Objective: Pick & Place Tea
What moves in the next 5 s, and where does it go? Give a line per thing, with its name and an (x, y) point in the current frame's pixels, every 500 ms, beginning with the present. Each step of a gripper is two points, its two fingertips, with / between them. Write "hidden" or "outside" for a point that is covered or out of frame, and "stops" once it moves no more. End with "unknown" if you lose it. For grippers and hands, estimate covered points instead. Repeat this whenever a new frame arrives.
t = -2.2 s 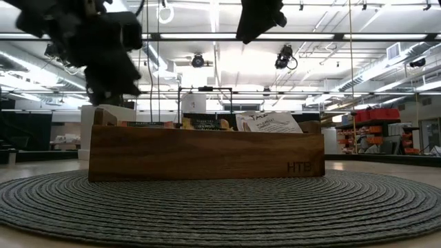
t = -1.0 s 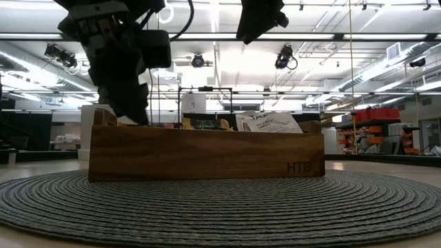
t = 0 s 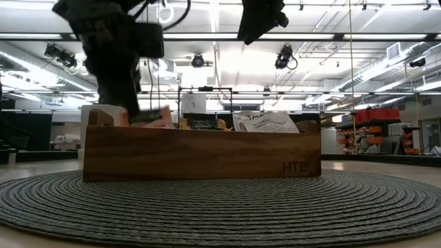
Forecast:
robot's left gripper: (137, 114)/(137, 114) (141, 91)/(141, 90) (175, 66)/(175, 62) (184, 19)/(183, 13) (131, 102)/(133, 98) (123, 135)/(131, 125) (114, 157)/(117, 153) (121, 163)/(118, 161) (125, 166)/(120, 166) (117, 174)/(115, 173) (128, 149)/(128, 149)
robot's right gripper: (238, 39)/(245, 44) (239, 40)/(246, 45) (235, 39)/(241, 47) (232, 46)/(238, 54) (222, 36)/(228, 46) (224, 37)/(230, 48) (227, 40)/(233, 50) (231, 51)/(238, 60) (233, 57)/(240, 66) stops

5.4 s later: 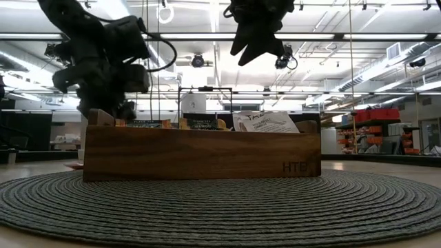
peach tea packet: (87, 165) (91, 162) (94, 160) (121, 126) (165, 51) (177, 6) (175, 0) (179, 0) hidden hidden hidden
robot's left gripper: (120, 147)/(118, 146) (105, 175)/(93, 172) (101, 177)/(100, 177) (130, 126)/(130, 126) (172, 44)/(172, 43) outside outside outside outside outside outside
robot's right gripper: (232, 55)/(239, 65) (232, 55)/(239, 65) (232, 56)/(239, 65) (216, 40)/(223, 53) (191, 4)/(199, 18) outside/(195, 3) outside/(194, 4) outside outside outside outside

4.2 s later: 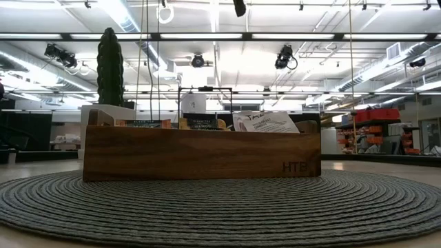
peach tea packet: hidden hidden hidden (198, 1) (199, 1) (202, 1) (201, 2) (194, 2) (182, 1) (170, 8) (159, 47)
robot's left gripper: outside outside outside outside outside outside (194, 1)/outside outside (177, 4)/(177, 3) (163, 0)/(163, 0) (148, 46)/(148, 46)
robot's right gripper: outside outside outside outside outside (210, 0)/(210, 0) (208, 2)/(208, 2) (206, 0)/(206, 0) (222, 21)/(225, 33) (220, 14)/(222, 27) (225, 25)/(227, 35)

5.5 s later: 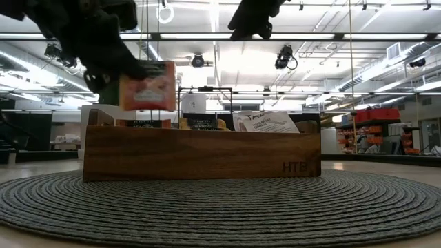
peach tea packet: (147, 85) (141, 111) (134, 127) (134, 133) (139, 138) stops
wooden tea box: (203, 150) (198, 150) (195, 150) stops
robot's left gripper: (144, 79)/(144, 79) (132, 120)/(132, 120) (130, 124)/(129, 117) (136, 91)/(136, 72) (149, 67)/(152, 52) (136, 81)/(140, 71) (143, 47)/(145, 33) (136, 30)/(137, 16) stops
robot's right gripper: (229, 30)/(231, 40) (230, 34)/(232, 43) (230, 34)/(232, 43) (230, 34)/(232, 44) (227, 42)/(231, 51) (210, 38)/(215, 47) (218, 43)/(227, 51) (219, 56)/(225, 62) (226, 108)/(226, 114) (222, 143)/(220, 147) (222, 154)/(220, 157)

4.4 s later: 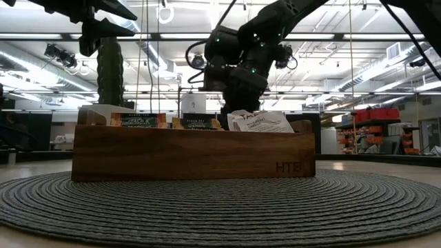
peach tea packet: (139, 138) (138, 138) (137, 138) (134, 138) (134, 138) (134, 138) (134, 138) (132, 138) stops
peach tea packet: hidden hidden hidden hidden hidden hidden hidden hidden hidden (204, 120) (203, 73)
white Tazo tea packet: (265, 138) (264, 138) (263, 137) (263, 135) (264, 134) (264, 134) (264, 134) (267, 129) (270, 125) (273, 122) (273, 122)
round woven placemat: (217, 205) (216, 206) (216, 206) (214, 207) (214, 207) (214, 207) (214, 207) (215, 210) (216, 213) stops
robot's left gripper: (135, 34)/(137, 19) (135, 34)/(137, 19) (135, 34)/(137, 19) (135, 34)/(137, 19) (135, 34)/(137, 19) (135, 34)/(137, 19) (135, 33)/(137, 18) (135, 33)/(137, 18) (135, 33)/(137, 18) (138, 38)/(140, 24) (155, 52)/(157, 37)
robot's right gripper: (223, 139)/(221, 144) (221, 152)/(219, 155) (230, 164)/(228, 166) (224, 165)/(222, 165) (217, 158)/(216, 158) (208, 151)/(208, 151) (207, 156)/(208, 157) (209, 167)/(209, 167) (209, 150)/(209, 150) (208, 107)/(208, 107) (203, 48)/(203, 48)

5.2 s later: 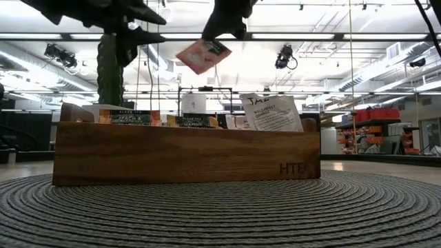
peach tea packet: (203, 54) (191, 40) (185, 33) (184, 31) hidden hidden hidden hidden hidden (181, 7) (179, 6)
robot's left gripper: (166, 40)/(166, 24) (175, 28)/(171, 11) (181, 39)/(179, 28) (182, 13)/(181, 12) outside outside outside outside (166, 2)/outside (168, 10)/outside (167, 13)/outside
robot's right gripper: (204, 38)/(204, 38) (194, 22)/(194, 22) (188, 18)/(188, 18) outside outside outside outside outside outside (204, 6)/(204, 6) (192, 9)/(192, 9)

